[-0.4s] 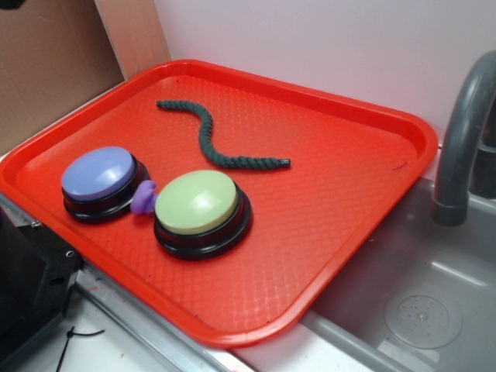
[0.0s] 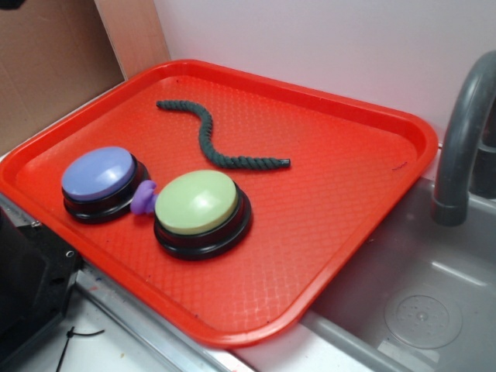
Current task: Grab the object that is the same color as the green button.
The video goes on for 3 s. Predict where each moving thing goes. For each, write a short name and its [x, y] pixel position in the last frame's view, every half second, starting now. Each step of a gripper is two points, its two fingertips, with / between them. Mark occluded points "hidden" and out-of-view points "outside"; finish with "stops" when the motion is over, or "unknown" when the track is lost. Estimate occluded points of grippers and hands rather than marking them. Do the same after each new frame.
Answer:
robot's right gripper: outside/[16, 3] [35, 15]/[93, 12] [109, 65]/[170, 43] [174, 120]/[228, 97] [192, 151]/[243, 131] [205, 147]/[233, 137] [215, 145]/[229, 140]

